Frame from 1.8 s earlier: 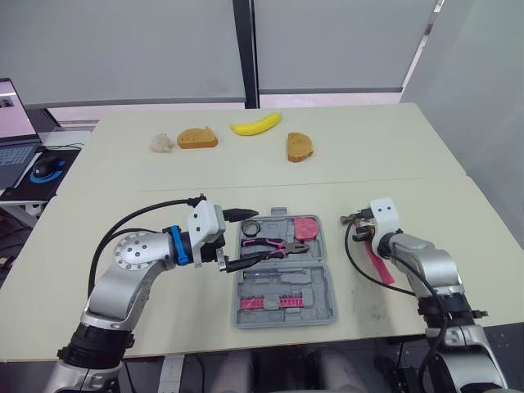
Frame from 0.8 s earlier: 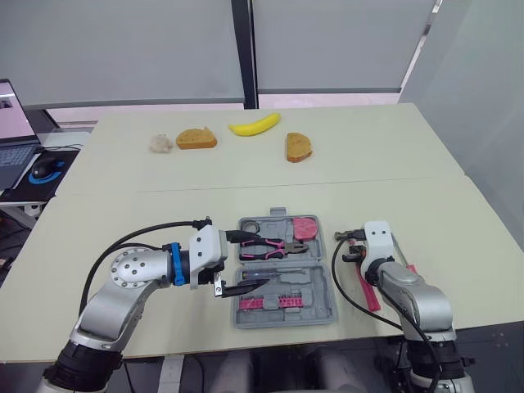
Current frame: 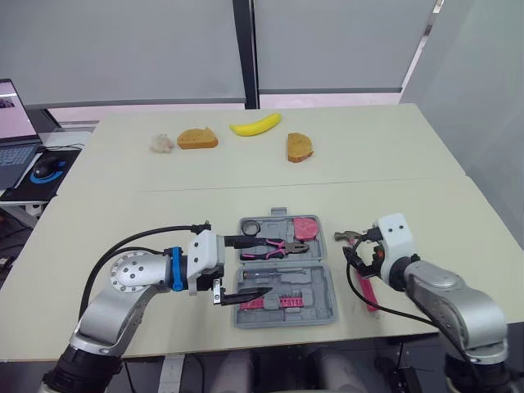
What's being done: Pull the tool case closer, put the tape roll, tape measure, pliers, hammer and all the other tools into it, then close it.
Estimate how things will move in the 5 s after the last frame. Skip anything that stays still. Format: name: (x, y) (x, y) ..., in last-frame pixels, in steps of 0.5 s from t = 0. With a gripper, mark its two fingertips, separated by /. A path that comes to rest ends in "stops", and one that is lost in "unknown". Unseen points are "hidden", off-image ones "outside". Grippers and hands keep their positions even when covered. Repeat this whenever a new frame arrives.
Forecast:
pink-handled hammer: (358, 267) (357, 266) (357, 266) (356, 265) (362, 262) (378, 258) (393, 269) (388, 269) (373, 257) (360, 255) (360, 255)
left gripper: (267, 242)/(273, 288) (270, 244)/(276, 292) (273, 246)/(280, 295) (277, 249)/(284, 299) (281, 245)/(288, 295) (281, 240)/(290, 290) (280, 239)/(288, 288) (281, 239)/(290, 289) (284, 240)/(292, 291) (283, 242)/(290, 294) (277, 244)/(282, 296)
right gripper: (343, 246)/(369, 231) (344, 248)/(364, 236) (345, 249)/(359, 242) (346, 250)/(355, 247) (357, 249)/(364, 248) (376, 250)/(383, 252) (395, 274)/(400, 272) (390, 282)/(396, 277) (374, 270)/(380, 266) (360, 267)/(375, 259) (356, 266)/(382, 254)

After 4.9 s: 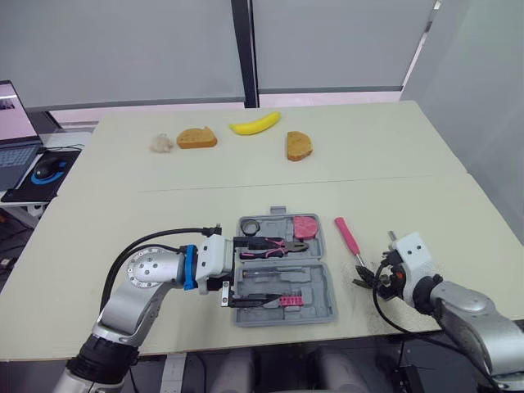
pink-handled hammer: (359, 255) (360, 255) (361, 255) (350, 262) (327, 274) (308, 279) (290, 284) (282, 287) stops
left gripper: (278, 244)/(283, 296) (273, 245)/(276, 296) (268, 247)/(269, 297) (248, 253)/(246, 301) (223, 262)/(220, 309) (225, 267)/(221, 315) (226, 272)/(222, 320) (228, 273)/(225, 321) (231, 273)/(227, 321) (233, 273)/(229, 322) (236, 273)/(232, 321)
right gripper: (355, 266)/(383, 253) (358, 266)/(377, 256) (360, 265)/(372, 259) (353, 270)/(358, 264) (334, 278)/(336, 272) (317, 282)/(319, 276) (301, 286)/(302, 280) (290, 286)/(292, 280) stops

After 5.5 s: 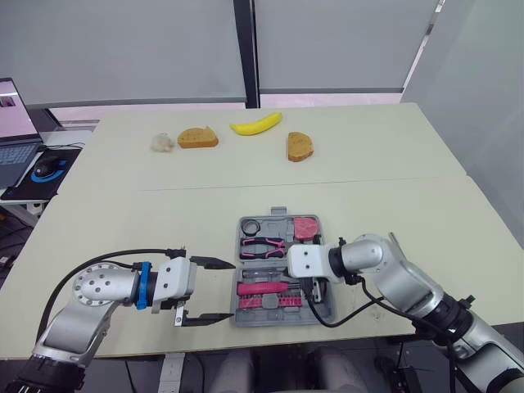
pink-handled screwdriver: (413, 276) (413, 276) (416, 277) (419, 279) (419, 279) (416, 278) (409, 282) (377, 279) (364, 277) (358, 275) (357, 275)
left gripper: (236, 267)/(235, 314) (189, 235)/(206, 269) (123, 258)/(154, 273) (133, 272)/(163, 290) (196, 249)/(215, 284) (246, 246)/(250, 295) (245, 252)/(247, 302) (245, 254)/(248, 304) (247, 256)/(249, 305) (249, 258)/(250, 306) (257, 258)/(258, 308)
right gripper: (283, 274)/(287, 269) (368, 223)/(371, 220) (476, 260)/(486, 257) (445, 277)/(482, 261) (400, 272)/(431, 260) (402, 274)/(423, 261) (401, 281)/(412, 276) (371, 279)/(381, 276) (354, 264)/(372, 259) (343, 246)/(371, 238) (345, 258)/(371, 249)

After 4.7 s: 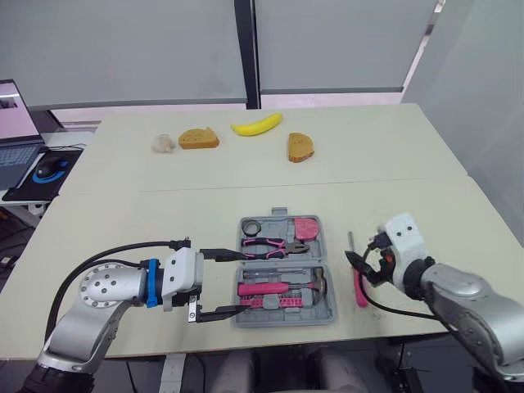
pink-handled screwdriver: (357, 275) (357, 275) (358, 275) (364, 274) (370, 273) (385, 288) (375, 279) (374, 278) (373, 277) stops
left gripper: (249, 258)/(251, 306) (262, 258)/(264, 308) (273, 259)/(275, 310) (276, 259)/(280, 310) (280, 259)/(284, 310) (279, 253)/(285, 304) (284, 260)/(287, 314) (285, 257)/(287, 310) (287, 253)/(288, 305) (269, 252)/(271, 303) (251, 251)/(255, 301)
right gripper: (345, 251)/(373, 238) (346, 262)/(370, 256) (348, 271)/(369, 270) (355, 271)/(371, 272) (363, 271)/(373, 274) (378, 294)/(381, 280) (367, 277)/(376, 270) (360, 274)/(379, 262) (354, 271)/(382, 254) (355, 275)/(383, 257) (357, 279)/(384, 260)

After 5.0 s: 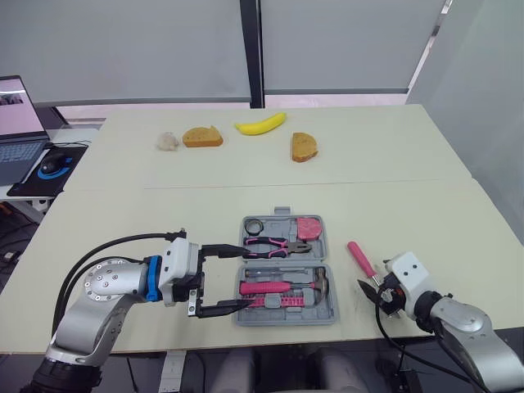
pink-handled screwdriver: (371, 274) (371, 274) (371, 274) (371, 274) (373, 272) (349, 286) (312, 308) (294, 314) (286, 314) (278, 314) (277, 314)
left gripper: (251, 251)/(255, 301) (245, 250)/(248, 298) (247, 241)/(251, 289) (249, 237)/(253, 286) (243, 247)/(244, 297) (224, 270)/(220, 321) (205, 291)/(196, 344) (211, 287)/(203, 341) (215, 287)/(208, 340) (219, 286)/(213, 338) (220, 285)/(214, 338)
right gripper: (357, 279)/(384, 260) (356, 276)/(382, 256) (355, 277)/(382, 260) (360, 276)/(377, 265) (366, 274)/(375, 266) (346, 291)/(352, 282) (313, 315)/(316, 306) (294, 319)/(296, 310) (290, 318)/(292, 309) (286, 316)/(287, 308) (282, 314)/(282, 303)

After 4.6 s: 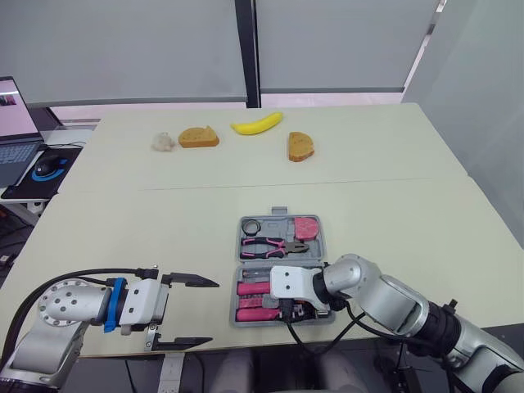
pink-handled hammer: (283, 287) (283, 287) (283, 287) (283, 287) (283, 287) (283, 287) (283, 287) (283, 287) (283, 287) (286, 294) (283, 301)
pink-handled screwdriver: (277, 314) (277, 314) (277, 314) (277, 314) (277, 314) (277, 314) (277, 314) (277, 314) (277, 314) (280, 323) (277, 332)
grey tool case: (282, 271) (282, 271) (282, 271) (282, 271) (282, 271) (282, 271) (282, 271) (282, 271) (282, 271) (286, 278) (283, 285)
left gripper: (219, 286)/(214, 338) (220, 285)/(214, 338) (221, 285)/(215, 338) (222, 285)/(216, 338) (220, 281)/(218, 330) (224, 274)/(224, 313) (232, 269)/(232, 293) (241, 264)/(239, 273) (245, 262)/(243, 264) (246, 269)/(245, 272) (244, 275)/(242, 278)
right gripper: (285, 316)/(287, 308) (282, 314)/(281, 302) (278, 312)/(275, 297) (274, 315)/(273, 306) (271, 316)/(273, 311) (280, 305)/(283, 301) (299, 288)/(301, 284) (317, 270)/(319, 267) (320, 262)/(322, 260) (323, 268)/(324, 265) (321, 275)/(323, 273)

